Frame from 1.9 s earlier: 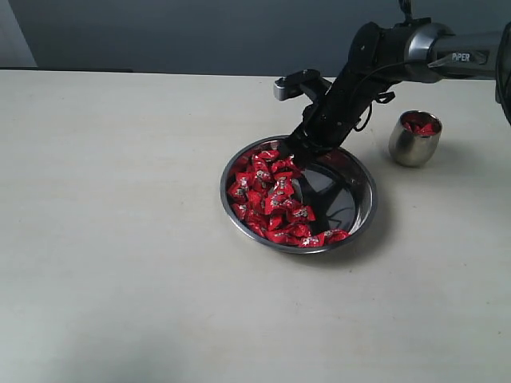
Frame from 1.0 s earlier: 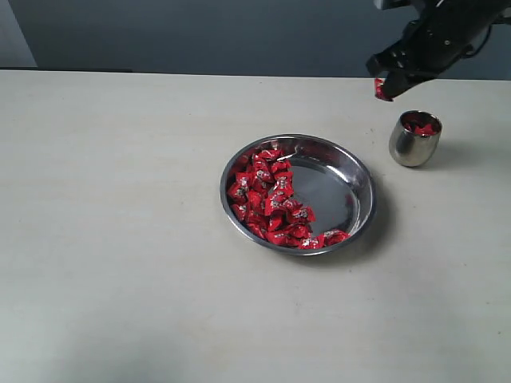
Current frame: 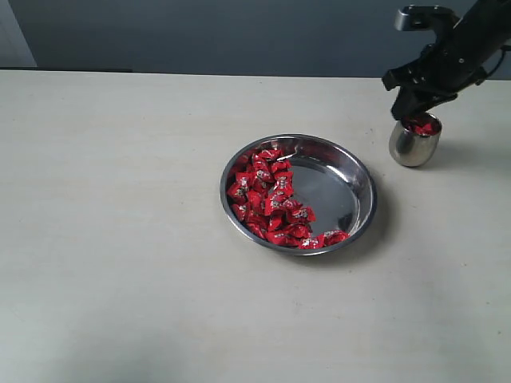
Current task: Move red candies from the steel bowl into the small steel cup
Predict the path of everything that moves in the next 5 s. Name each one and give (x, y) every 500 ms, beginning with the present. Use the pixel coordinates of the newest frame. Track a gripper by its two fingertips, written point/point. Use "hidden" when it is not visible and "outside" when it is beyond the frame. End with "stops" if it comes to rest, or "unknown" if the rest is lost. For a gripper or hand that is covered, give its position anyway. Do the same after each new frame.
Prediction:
red wrapped candy: (275, 203) (275, 203) (275, 203) (276, 201) (281, 189) (337, 117) (407, 101) (422, 103) (428, 105) (429, 105) (423, 120)
red wrapped candy: (301, 215) (301, 215) (303, 216) (306, 217) (315, 216) stops
robot's right gripper: (386, 112)/(400, 111) (300, 168)/(313, 162) (267, 210)/(285, 198) (269, 218)/(277, 213) (285, 198)/(291, 192) (334, 125)/(343, 122) (400, 102)/(411, 101) (417, 103)/(428, 101) (418, 104)/(430, 101) (419, 105)/(431, 102) (406, 103)/(422, 101)

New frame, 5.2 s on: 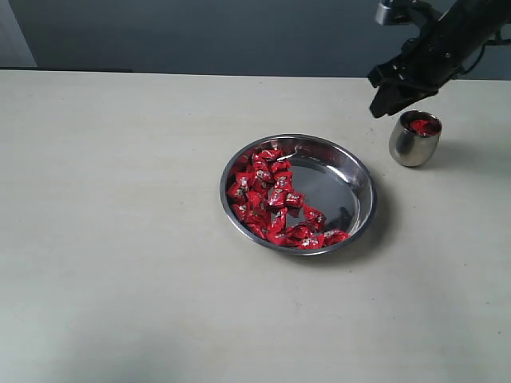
red wrapped candy: (314, 217) (314, 217) (314, 217) (314, 219) (321, 207) (333, 141) (406, 108) (418, 107) (419, 113) (420, 120) (421, 126)
robot's right gripper: (368, 110)/(382, 108) (312, 182)/(323, 175) (303, 206)/(314, 199) (300, 223)/(311, 216) (316, 219)/(317, 218) (327, 141)/(328, 141) (401, 103)/(402, 103) (412, 100)/(419, 99) (397, 101)/(411, 100) (301, 146)/(311, 141) (292, 197)/(303, 192)

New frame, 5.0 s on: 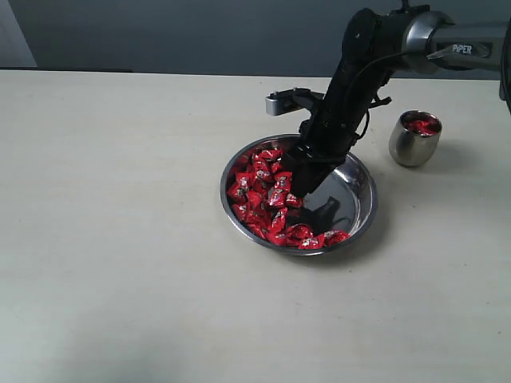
red wrapped candy: (277, 197) (276, 196) (279, 195) (282, 194) (292, 185) (304, 178) (302, 187) (303, 191) stops
red wrapped candy: (295, 200) (292, 202) (292, 202) (293, 202) (300, 193) (311, 188) (314, 209) (315, 217) stops
robot's right gripper: (292, 197)/(303, 192) (282, 202)/(298, 195) (278, 210)/(292, 200) (283, 204)/(285, 203) (299, 181)/(300, 180) (305, 185)/(312, 179) (302, 203)/(315, 192) (298, 194)/(312, 183) (293, 193)/(307, 182) (291, 189)/(305, 179) (290, 188)/(304, 178)

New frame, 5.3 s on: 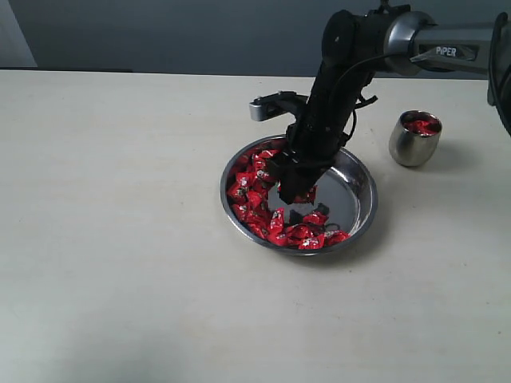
red wrapped candy: (277, 220) (277, 220) (278, 220) (285, 207) (329, 143) (397, 103) (406, 110) (415, 117) (421, 120) stops
robot's right gripper: (281, 204)/(296, 196) (267, 212)/(282, 203) (269, 223)/(283, 215) (277, 217)/(277, 217) (326, 130)/(326, 130) (406, 94)/(406, 94) (431, 93)/(432, 93) (420, 111)/(429, 111) (420, 93)/(434, 93) (379, 72)/(388, 73) (297, 126)/(297, 126)

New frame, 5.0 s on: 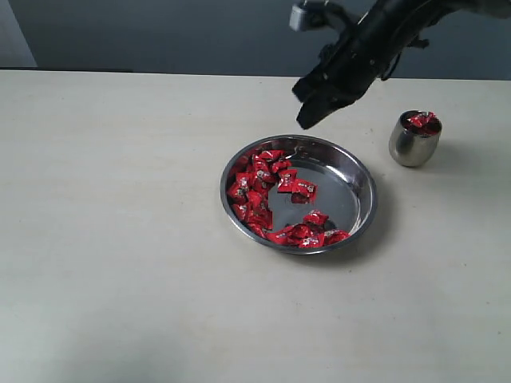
red wrapped candy: (303, 191) (303, 191) (303, 191) (303, 190) (303, 188) (319, 168) (356, 124) (391, 104) (416, 103) (414, 112) (413, 117)
robot's right gripper: (297, 126)/(297, 126) (300, 194)/(315, 185) (304, 201)/(323, 194) (302, 200)/(321, 193) (298, 201)/(316, 194) (303, 197)/(313, 193) (335, 141)/(346, 136) (404, 107)/(416, 104) (413, 111)/(426, 108) (410, 125)/(422, 123) (407, 126)/(424, 123)

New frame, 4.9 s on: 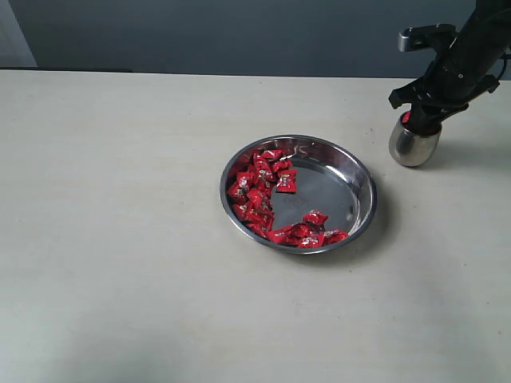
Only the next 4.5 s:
robot's right gripper: (408, 126)/(423, 124) (409, 121)/(428, 117) (411, 108)/(431, 105) (405, 27)/(405, 27) (441, 130)/(441, 130) (460, 147)/(460, 147) outside outside outside outside

